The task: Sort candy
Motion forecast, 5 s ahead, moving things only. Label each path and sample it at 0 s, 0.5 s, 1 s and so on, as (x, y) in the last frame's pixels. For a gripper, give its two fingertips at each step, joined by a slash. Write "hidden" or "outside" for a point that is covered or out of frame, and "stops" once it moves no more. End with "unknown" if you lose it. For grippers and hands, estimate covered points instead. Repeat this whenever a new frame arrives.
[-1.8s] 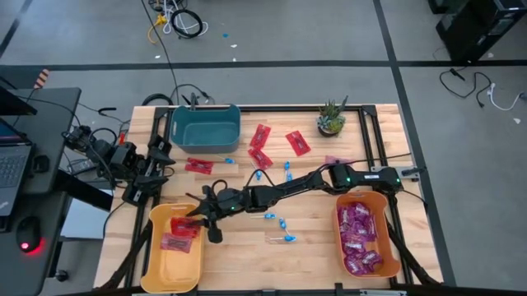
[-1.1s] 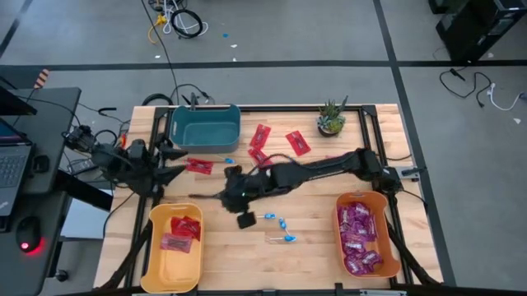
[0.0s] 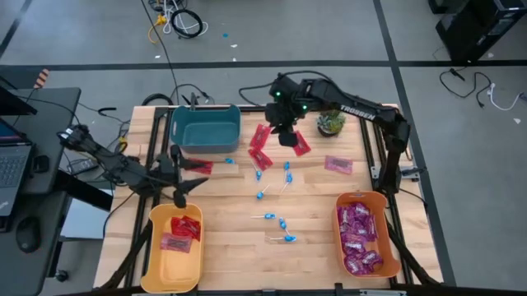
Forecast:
red candy packet: (298, 143) (298, 143) (298, 143) (298, 143) (298, 143) (298, 143) (297, 143) (297, 143) (294, 143) (279, 152) (263, 164)
robot's left gripper: (207, 165)/(209, 178) (215, 142)/(221, 154) (230, 145)/(231, 158) (232, 140)/(233, 152) (233, 134)/(234, 146) (233, 134)/(234, 146) (233, 134)/(235, 146) (233, 134)/(235, 146) (233, 134)/(235, 145) (232, 143)/(231, 155) (230, 152)/(227, 165)
robot's right gripper: (271, 135)/(270, 129) (272, 132)/(272, 128) (283, 134)/(285, 129) (292, 143)/(295, 139) (291, 149)/(297, 144) (295, 145)/(302, 139) (295, 148)/(302, 143) (294, 149)/(300, 146) (296, 150)/(296, 149) (283, 144)/(283, 143) (255, 168)/(255, 167)

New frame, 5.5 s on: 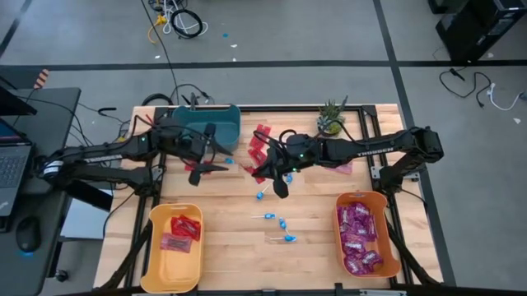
red candy packet: (254, 173) (254, 173) (253, 171) (252, 170) (251, 170) (243, 172) (230, 183) (221, 195) stops
robot's left gripper: (233, 155)/(229, 169) (243, 155)/(239, 169) (250, 157)/(245, 170) (248, 162)/(247, 166) (245, 165)/(245, 166) (236, 163)/(236, 163) (220, 173)/(220, 173) (214, 188)/(213, 188) stops
robot's right gripper: (252, 175)/(252, 175) (252, 176)/(252, 175) (250, 170)/(250, 170) (250, 170)/(250, 170) (251, 173)/(250, 168) (262, 177)/(261, 167) (266, 179)/(265, 169) (265, 180)/(264, 170) (263, 177)/(263, 166) stops

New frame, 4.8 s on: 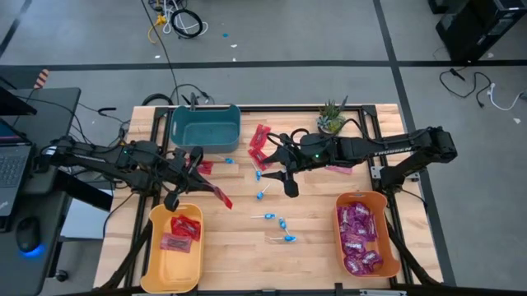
red candy packet: (222, 197) (222, 197) (222, 197) (222, 197) (221, 197) (217, 202) (214, 207) (204, 215) (190, 227) (184, 232) (184, 238)
robot's left gripper: (214, 189)/(214, 189) (214, 189)/(214, 189) (214, 189)/(214, 189) (214, 189)/(214, 189) (215, 189)/(215, 190) (212, 196)/(212, 196) (209, 202)/(209, 202) (204, 208)/(204, 208) (185, 226)/(185, 226) (185, 223)/(184, 225) (188, 224)/(187, 229)
robot's right gripper: (262, 176)/(261, 165) (262, 176)/(261, 165) (262, 176)/(261, 165) (262, 176)/(261, 165) (267, 186)/(265, 175) (273, 191)/(271, 179) (270, 190)/(269, 179) (264, 190)/(262, 179) (264, 191)/(262, 180) (265, 191)/(262, 179) (263, 185)/(262, 173)

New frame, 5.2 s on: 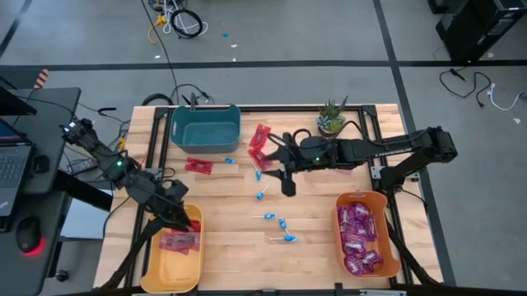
red candy packet: (260, 158) (260, 158) (260, 158) (260, 158) (260, 158) (260, 158) (261, 157) (262, 157) (262, 157) (259, 158) (249, 168)
robot's left gripper: (191, 226)/(188, 232) (206, 200)/(204, 208) (207, 172)/(208, 179) (207, 169)/(208, 176) (206, 169)/(208, 177) (207, 170)/(208, 177) (207, 171)/(208, 178) (207, 169)/(208, 175) (207, 169)/(208, 175) (207, 169)/(208, 175) (208, 176)/(209, 183)
robot's right gripper: (261, 173)/(262, 162) (259, 148)/(262, 137) (261, 142)/(266, 135) (257, 152)/(264, 145) (255, 160)/(263, 152) (256, 162)/(262, 152) (259, 162)/(265, 153) (261, 161)/(264, 157) (261, 160)/(263, 158) (259, 159)/(261, 157) (251, 171)/(251, 169)

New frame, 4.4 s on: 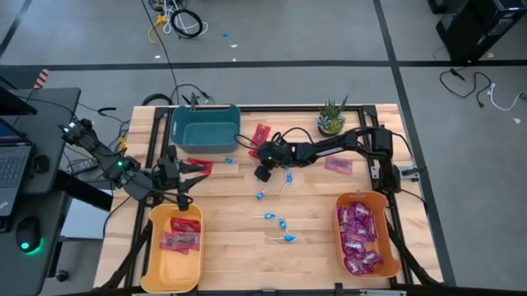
red candy packet: (261, 156) (251, 166) (243, 186) (242, 197) (242, 202) (242, 203) (241, 202) (241, 203) (241, 204) (240, 203) (225, 206)
robot's left gripper: (207, 169)/(208, 175) (207, 171)/(208, 178) (215, 190)/(215, 197) (221, 194)/(221, 201) (225, 196)/(224, 203) (227, 195)/(227, 202) (230, 194)/(231, 201) (232, 199)/(232, 206) (232, 203)/(232, 210) (231, 204)/(231, 205) (222, 204)/(222, 204)
robot's right gripper: (260, 159)/(261, 157) (253, 168)/(254, 166) (242, 189)/(242, 186) (243, 200)/(242, 198) (241, 202)/(240, 199) (243, 206)/(242, 204) (241, 203)/(239, 201) (240, 202)/(239, 200) (241, 202)/(240, 200) (241, 202)/(240, 200) (246, 204)/(243, 199)

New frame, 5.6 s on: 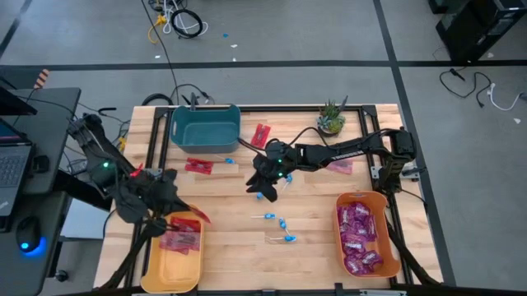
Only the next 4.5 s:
red candy packet: (198, 213) (185, 218) (181, 217) (184, 239) stops
robot's left gripper: (190, 210)/(190, 210) (180, 213)/(180, 213) (179, 210)/(179, 212) (179, 209)/(179, 212) (183, 205)/(184, 208) (190, 192)/(190, 195) (192, 187)/(192, 190) stops
robot's right gripper: (247, 191)/(247, 185) (246, 190)/(245, 184) (245, 190)/(244, 183) (243, 185)/(243, 179) (246, 161)/(248, 155) (254, 140)/(258, 135) (254, 144)/(257, 137) (256, 151)/(260, 145) (258, 148)/(262, 144) (259, 147)/(262, 144)

